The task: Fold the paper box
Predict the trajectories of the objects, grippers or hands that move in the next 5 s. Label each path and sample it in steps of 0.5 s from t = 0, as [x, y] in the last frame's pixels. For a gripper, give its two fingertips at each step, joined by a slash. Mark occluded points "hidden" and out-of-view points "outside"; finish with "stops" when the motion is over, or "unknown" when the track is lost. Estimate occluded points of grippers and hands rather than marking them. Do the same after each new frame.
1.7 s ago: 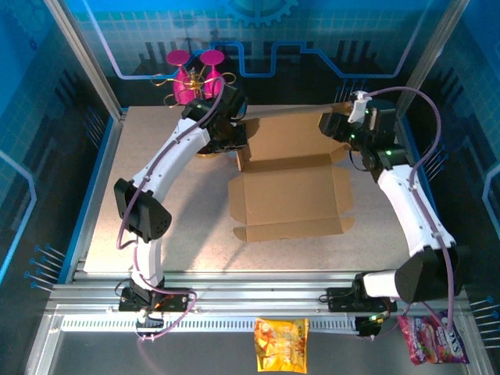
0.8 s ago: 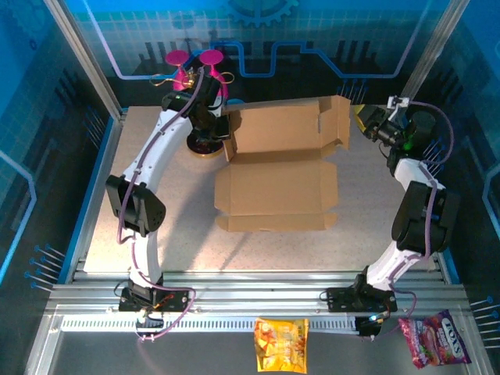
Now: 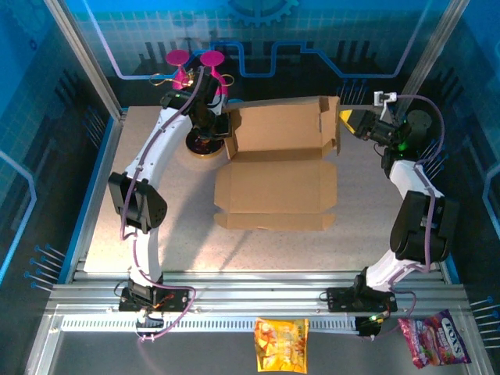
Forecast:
brown cardboard box: [278, 162] [278, 162] [278, 161] [271, 166] [268, 167] [270, 165] stops
robot's left gripper: [228, 136]/[229, 136] [230, 136]/[231, 135] [221, 137]/[222, 137] [216, 140]/[217, 140] stops
robot's right gripper: [340, 115]/[340, 118] [340, 118]/[340, 120] [331, 119]/[331, 120] [324, 120]/[324, 120] [311, 125]/[317, 123] [304, 126]/[315, 123] [311, 122]/[312, 121] [306, 116]/[314, 114] [310, 112]/[311, 112] [313, 113]/[314, 113] [312, 116]/[313, 116]

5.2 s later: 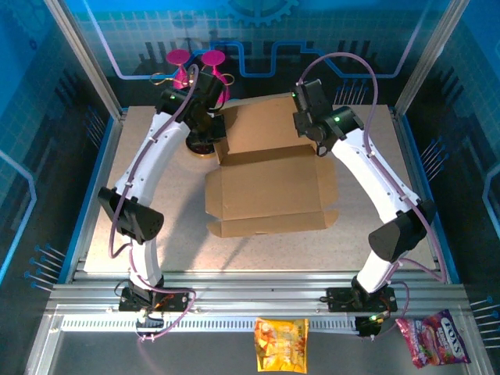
brown cardboard box: [271, 165] [273, 160] [276, 156] [278, 152] [276, 141] [274, 137] [289, 138] [329, 167] [316, 164] [297, 162] [279, 165]
robot's left gripper: [214, 140]/[215, 140] [214, 139]/[215, 138] [217, 137]/[218, 137] [218, 134]/[219, 134] [215, 129]/[216, 128] [214, 128]/[215, 128] [216, 131]/[222, 128] [228, 151]/[244, 143] [221, 151]/[238, 145] [218, 132]/[229, 123] [231, 113]/[237, 98]
robot's right gripper: [313, 118]/[314, 117] [310, 119]/[314, 119] [304, 118]/[325, 116] [346, 144]/[362, 155] [327, 185]/[338, 199] [308, 177]/[314, 185] [321, 169]/[321, 169] [363, 188]/[364, 188] [376, 164]/[377, 164] [333, 137]/[334, 136] [302, 134]/[303, 133]

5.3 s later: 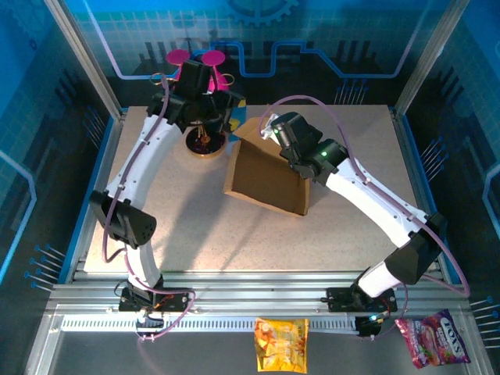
brown cardboard box: [273, 167] [275, 167] [278, 177] [280, 185] [279, 184] [279, 182] [278, 179] [277, 177] [275, 182] [272, 184] [272, 184]
robot's left gripper: [238, 121]/[243, 106] [245, 136]/[249, 120] [250, 142]/[253, 125] [243, 150]/[247, 132] [241, 157]/[244, 137] [247, 163]/[249, 144] [250, 166]/[251, 151] [251, 163]/[251, 161] [247, 163]/[247, 162] [239, 165]/[239, 164] [237, 165]/[237, 164]
robot's right gripper: [300, 133]/[300, 133] [299, 135]/[299, 135] [294, 145]/[294, 145] [292, 145]/[292, 145] [290, 145]/[290, 144] [285, 149]/[285, 148] [286, 155]/[286, 155] [285, 160]/[285, 159] [276, 164]/[288, 138] [344, 124]/[368, 126] [330, 148]/[344, 159]

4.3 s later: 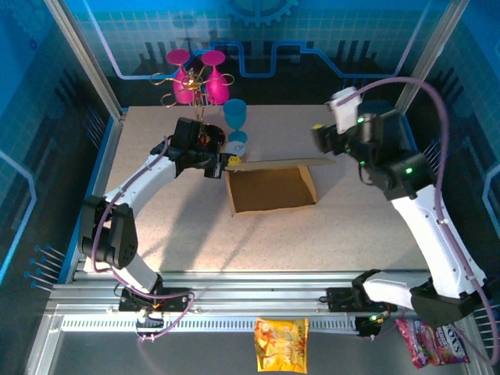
brown cardboard box: [273, 184] [272, 184] [271, 184] [271, 184] [271, 184] [273, 182] [275, 185] [274, 192] [275, 198] [275, 201] [274, 203]
robot's left gripper: [240, 165]/[240, 164] [237, 165]/[237, 164] [237, 165]/[237, 164] [237, 164]/[237, 164] [237, 164]/[237, 163] [238, 163]/[238, 163] [239, 163]/[239, 163] [236, 180]/[238, 175] [228, 191]/[234, 182] [228, 198]/[236, 190] [224, 212]/[233, 205]
robot's right gripper: [318, 128]/[347, 115] [338, 142]/[355, 152] [323, 150]/[335, 160] [315, 160]/[325, 170] [314, 160]/[319, 167] [315, 157]/[319, 163] [316, 162]/[319, 166] [311, 174]/[316, 177] [310, 186]/[315, 188] [310, 189]/[316, 192] [313, 201]/[320, 203]

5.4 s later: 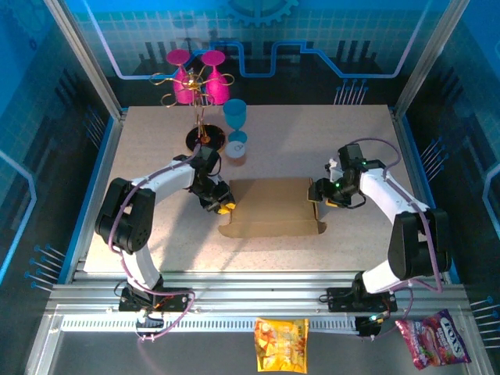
brown cardboard box: [273, 205] [271, 202] [269, 200] [264, 196] [265, 196] [267, 196] [269, 196] [272, 196] [269, 197] [250, 193] [242, 191]
robot's left gripper: [229, 211]/[233, 208] [230, 210]/[231, 209] [228, 210]/[228, 210] [224, 210]/[225, 210] [205, 199]/[219, 189] [212, 208]/[220, 185] [233, 214]/[236, 189] [243, 204]/[242, 190] [237, 206]/[236, 191] [217, 212]/[214, 198] [210, 212]/[208, 199]
robot's right gripper: [310, 199]/[326, 203] [307, 195]/[321, 205] [296, 193]/[306, 203] [285, 189]/[290, 196] [285, 189]/[289, 197] [291, 187]/[295, 200] [293, 188]/[297, 201] [298, 189]/[300, 203] [312, 173]/[316, 194] [316, 166]/[326, 170] [290, 172]/[300, 166]

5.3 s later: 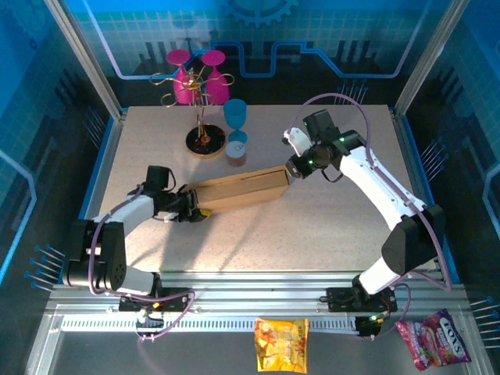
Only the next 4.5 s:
brown cardboard box: [239, 191] [239, 190] [239, 190] [239, 191] [239, 192] [241, 191] [246, 188] [248, 185] [248, 181] [248, 180]
robot's left gripper: [210, 212]/[207, 199] [210, 211]/[208, 198] [210, 211]/[208, 198] [210, 212]/[208, 198] [210, 213]/[208, 198] [209, 214]/[207, 194] [186, 213]/[191, 187] [179, 182]/[189, 178] [184, 175]/[200, 179] [185, 165]/[202, 171]
robot's right gripper: [290, 169]/[294, 166] [291, 171]/[292, 171] [290, 172]/[290, 172] [288, 173]/[289, 173] [287, 174]/[287, 173] [287, 176]/[288, 176] [294, 174]/[294, 174] [295, 169]/[295, 169] stops

